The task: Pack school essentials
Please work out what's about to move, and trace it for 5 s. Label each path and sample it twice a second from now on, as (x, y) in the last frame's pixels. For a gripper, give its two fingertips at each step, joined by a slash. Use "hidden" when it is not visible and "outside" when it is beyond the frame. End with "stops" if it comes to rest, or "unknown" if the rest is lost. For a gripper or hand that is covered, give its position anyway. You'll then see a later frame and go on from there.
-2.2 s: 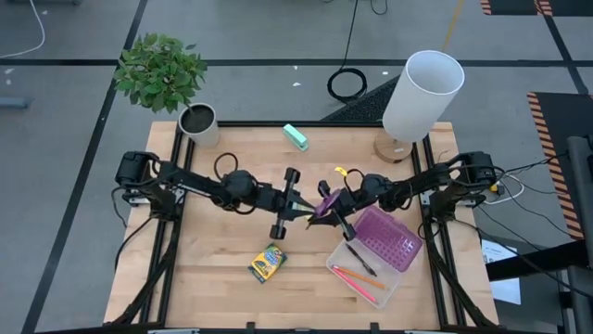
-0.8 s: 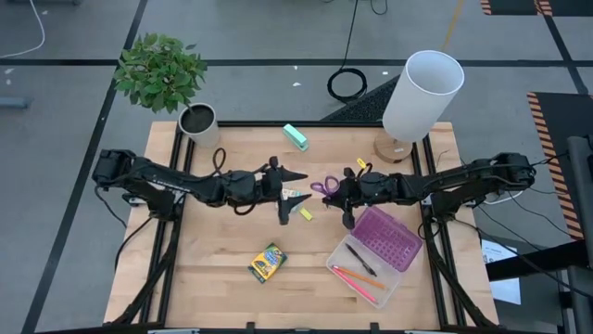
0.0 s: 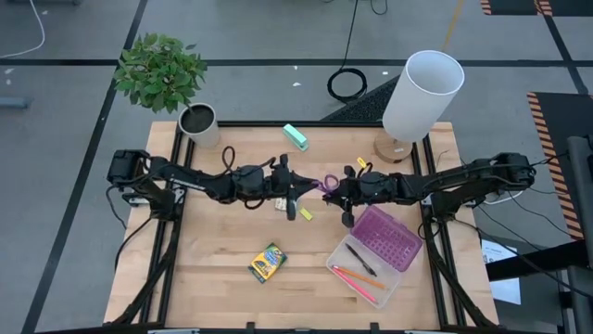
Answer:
purple-handled scissors: (328, 190) (332, 186) (333, 186) (334, 184) (333, 179) (330, 177) (334, 190) (328, 210) (328, 214) stops
robot's left gripper: (318, 181)/(319, 183) (318, 180)/(319, 182) (317, 182)/(317, 184) (320, 180)/(320, 181) (319, 176)/(320, 178) (320, 177)/(321, 185) (324, 188)/(323, 205) (351, 207)/(347, 224) (348, 220)/(344, 228) stops
robot's right gripper: (322, 199)/(322, 197) (333, 204)/(334, 185) (343, 202)/(343, 181) (341, 200)/(342, 183) (341, 191)/(341, 189) (341, 190)/(341, 190) (343, 204)/(343, 204) (340, 222)/(340, 222) (341, 226)/(341, 225) (342, 228)/(342, 227) (346, 232)/(336, 218)

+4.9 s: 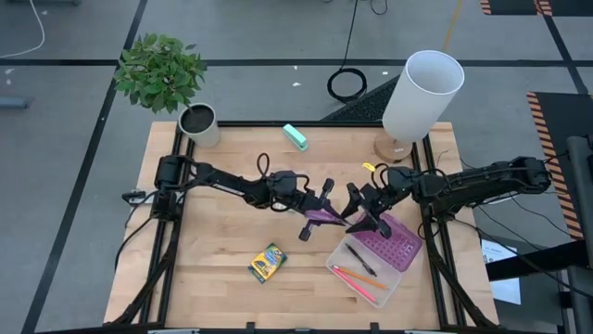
purple-handled scissors: (327, 218) (328, 209) (328, 204) (326, 217) (335, 221) (343, 239) (351, 257) (358, 261) (362, 263) (365, 265) (365, 269)
robot's left gripper: (346, 223)/(345, 225) (346, 217)/(346, 218) (347, 214)/(347, 215) (344, 207)/(340, 219) (325, 199)/(324, 212) (313, 192)/(314, 205) (315, 210)/(317, 224) (317, 224)/(318, 239) stops
robot's right gripper: (345, 231)/(337, 220) (345, 227)/(336, 214) (343, 222)/(343, 222) (347, 222)/(347, 222) (357, 227)/(357, 227) (365, 246)/(365, 246) (375, 270)/(375, 270) (381, 278)/(381, 278) (385, 277)/(385, 277) (385, 282)/(386, 279) (390, 290)/(392, 284)

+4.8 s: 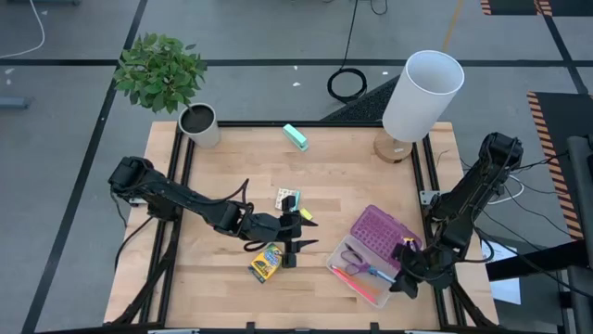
purple-handled scissors: (365, 268) (365, 269) (365, 269) (364, 268) (360, 266) (358, 263) stops
robot's right gripper: (390, 291)/(392, 285) (388, 289)/(390, 283) (405, 300)/(405, 300) (403, 299)/(403, 299) (397, 294)/(397, 294) (396, 294)/(396, 294) (379, 287)/(379, 287) (380, 290)/(380, 290) (383, 281)/(383, 281) (387, 270)/(387, 270) (379, 271)/(380, 267)

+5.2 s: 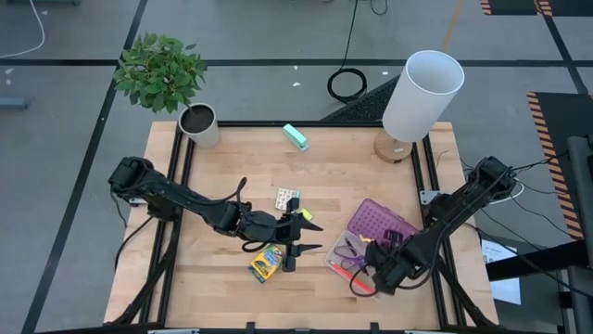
robot's left gripper: (323, 230)/(323, 246) (323, 230)/(323, 246) (323, 230)/(323, 246) (323, 230)/(323, 246) (323, 230)/(323, 246) (322, 230)/(322, 246) (302, 226)/(304, 240) (279, 259)/(283, 272) (266, 254)/(275, 277) (262, 251)/(274, 273) (261, 250)/(273, 271)
robot's right gripper: (378, 268)/(380, 258) (377, 267)/(378, 253) (377, 263)/(378, 257) (376, 265)/(377, 261) (373, 269)/(374, 262) (373, 272)/(373, 261) (363, 262)/(362, 252) (353, 266)/(351, 256) stops

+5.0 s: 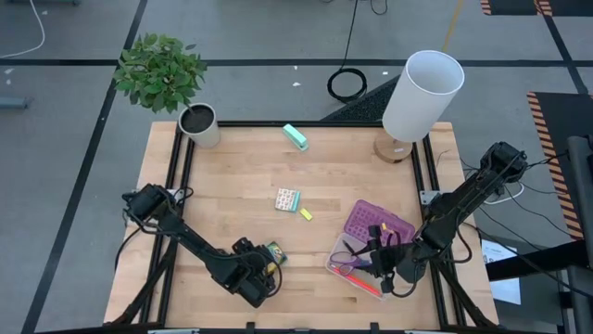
yellow crayon box: (267, 263) (267, 263) (270, 263) (276, 260) (290, 253) (312, 242) (328, 235) (337, 239) (336, 239) (334, 235) (331, 232)
robot's left gripper: (261, 250)/(273, 271) (259, 253)/(272, 273) (261, 255)/(272, 273) (268, 253)/(276, 270) (282, 247)/(289, 266) (309, 231)/(313, 252) (328, 221)/(331, 244) (335, 229)/(337, 252) (334, 238)/(334, 261) (331, 226)/(334, 248) (329, 219)/(331, 241)
robot's right gripper: (354, 267)/(352, 257) (354, 267)/(352, 257) (354, 267)/(352, 257) (354, 267)/(352, 257) (354, 267)/(352, 257) (357, 267)/(354, 257) (372, 263)/(369, 252) (375, 256)/(372, 244) (363, 264)/(359, 250) (356, 260)/(357, 237) (348, 238)/(352, 224)

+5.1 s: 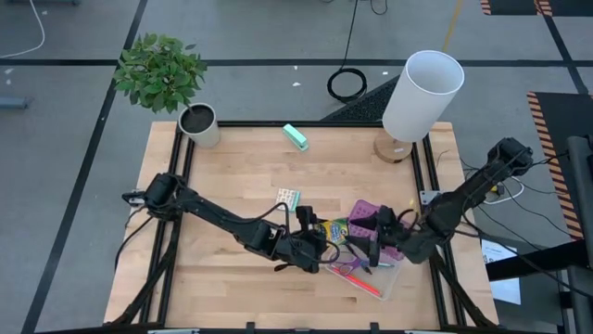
yellow crayon box: (330, 232) (330, 229) (331, 229) (331, 230) (331, 231) (339, 239) (348, 252) (369, 262) (386, 271) (380, 274) (377, 273)
robot's right gripper: (346, 236)/(350, 222) (340, 236)/(344, 223) (340, 233)/(342, 225) (340, 233)/(342, 226) (340, 233)/(342, 226) (341, 236)/(343, 230) (345, 246)/(346, 241) (367, 254)/(367, 250) (381, 264)/(380, 260) (373, 268)/(372, 264) (371, 267)/(369, 263)

